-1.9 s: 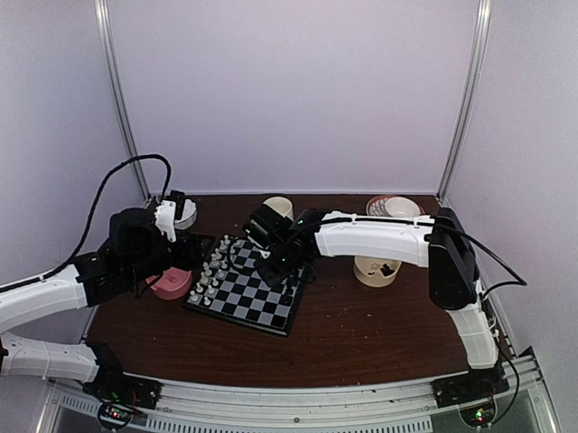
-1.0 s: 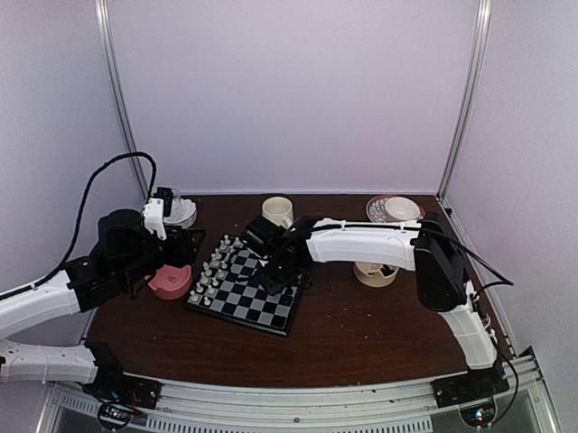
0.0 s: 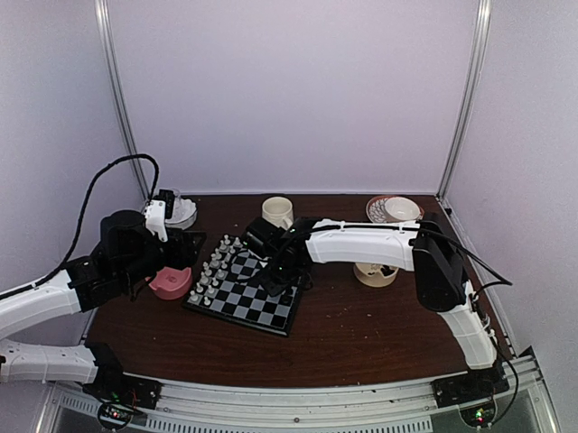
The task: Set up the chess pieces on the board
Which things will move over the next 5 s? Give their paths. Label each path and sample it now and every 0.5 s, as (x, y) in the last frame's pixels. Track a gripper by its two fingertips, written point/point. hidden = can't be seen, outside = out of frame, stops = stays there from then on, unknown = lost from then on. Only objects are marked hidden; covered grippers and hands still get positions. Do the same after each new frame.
robot's left gripper: (181, 231)/(205, 235) (181, 231)/(205, 235) (181, 231)/(205, 235) (181, 231)/(205, 235) (186, 232)/(209, 237) (190, 231)/(213, 238) (197, 233)/(219, 241) stops
robot's right gripper: (275, 284)/(278, 282) (275, 284)/(279, 281) (272, 281)/(280, 275) (266, 249)/(275, 243) (293, 235)/(303, 229) (332, 245)/(342, 240) (355, 228)/(366, 225) (378, 242)/(387, 242) (380, 255)/(388, 254) (381, 263)/(392, 263) (381, 265)/(385, 265)

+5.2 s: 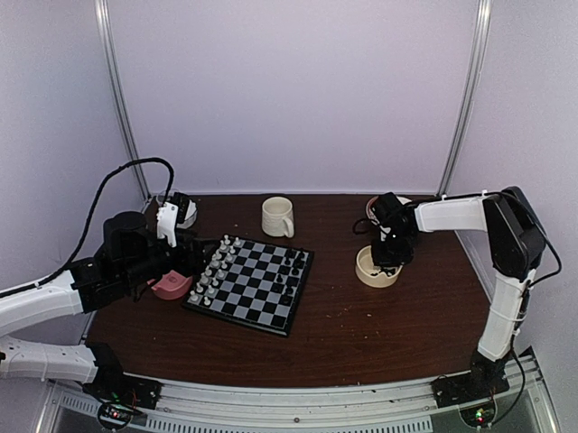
cream bowl: (378, 266) (378, 266) (378, 267) (377, 277) (374, 286) (373, 287) (373, 287) (372, 287) (362, 286) (351, 280) (345, 272)
black pawn: (385, 271) (385, 271) (385, 271) hidden (377, 285) (377, 285) (377, 285) (376, 285) (366, 282) (358, 282) (355, 278)
black chess piece: (374, 274) (374, 274) (374, 275) (371, 285) (367, 294) (367, 296) (367, 296) (366, 296) (359, 297) (341, 286) (329, 273)
black chess piece: (392, 272) (392, 272) (392, 272) hidden (382, 283) (382, 283) (382, 283) hidden (370, 283) (364, 281) (362, 275)
robot's right gripper: (382, 264)/(383, 264) (387, 240)/(390, 240) (375, 256)/(380, 256) (370, 284)/(372, 284) (362, 282)/(374, 278) (392, 275)/(416, 279) (384, 278)/(403, 282) (391, 283)/(399, 285) (384, 277)/(386, 277) (362, 267)/(363, 266) (360, 254)/(365, 249)

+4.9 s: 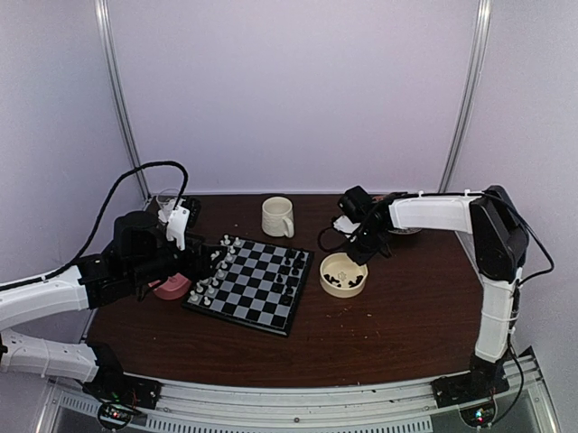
robot's right gripper: (358, 257)/(362, 254) (364, 240)/(374, 231) (349, 269)/(359, 263) (348, 270)/(359, 265) (350, 260)/(361, 255) (351, 260)/(363, 257) (347, 273)/(359, 270) (338, 276)/(347, 274) (342, 266)/(351, 265) (356, 263)/(365, 256) (346, 250)/(356, 241)

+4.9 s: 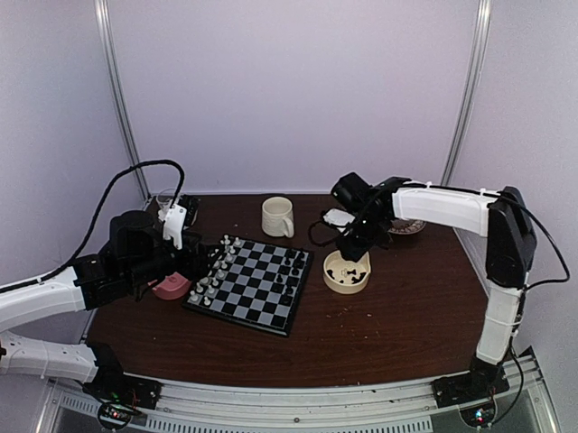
black pawn: (351, 272) (351, 272) (351, 272) (351, 272) hidden hidden hidden hidden (280, 281) stops
robot's left gripper: (202, 236)/(224, 247) (202, 236)/(224, 247) (201, 236)/(223, 247) (201, 236)/(223, 247) (201, 236)/(223, 247) (201, 236)/(223, 247) (213, 240)/(233, 252) (251, 261)/(263, 269) (273, 275)/(282, 282) (278, 277)/(286, 282) (279, 278)/(285, 283)
robot's right gripper: (346, 257)/(354, 248) (338, 236)/(344, 227) (348, 260)/(349, 247) (355, 276)/(354, 266) (357, 275)/(357, 271) (351, 262)/(351, 258) (334, 254)/(335, 250) (301, 284)/(302, 280) (281, 294)/(283, 289) (281, 291)/(283, 286) (282, 288)/(283, 284)

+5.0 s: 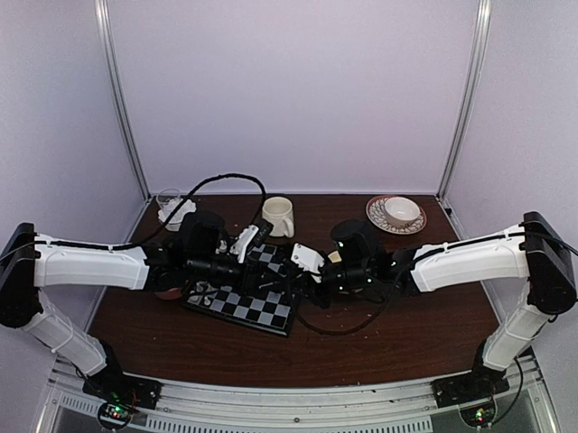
robot's left gripper: (279, 279)/(285, 283) (280, 282)/(282, 283) (272, 280)/(274, 281) (268, 283)/(270, 285) (267, 290)/(269, 292) (271, 293)/(273, 294) stops
robot's right gripper: (282, 288)/(283, 284) (282, 289)/(284, 284) (285, 296)/(291, 275) (312, 271)/(328, 250) (327, 252)/(347, 235) (329, 249)/(351, 232) stops

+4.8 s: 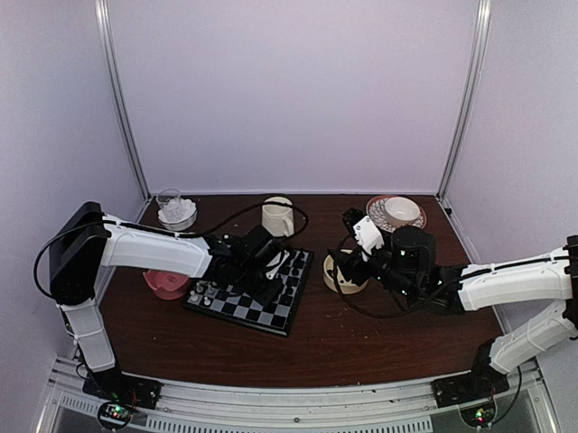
black chess piece: (330, 272) (330, 272) (330, 272) (330, 272) (330, 272) (330, 272) (330, 272) (330, 272) hidden (347, 276) (349, 277)
robot's left gripper: (272, 291)/(277, 295) (271, 291)/(277, 295) (273, 292)/(275, 293) (270, 292)/(274, 295) (263, 279)/(272, 286) (256, 270)/(267, 278) (254, 268)/(266, 276) stops
robot's right gripper: (329, 250)/(351, 232) (329, 249)/(351, 232) (329, 250)/(351, 233) (331, 251)/(353, 233) (332, 240)/(366, 222) (342, 244)/(356, 233) (335, 258)/(345, 248) (332, 274)/(341, 267) (328, 275)/(337, 267) (338, 267)/(345, 262) (340, 269)/(352, 261)

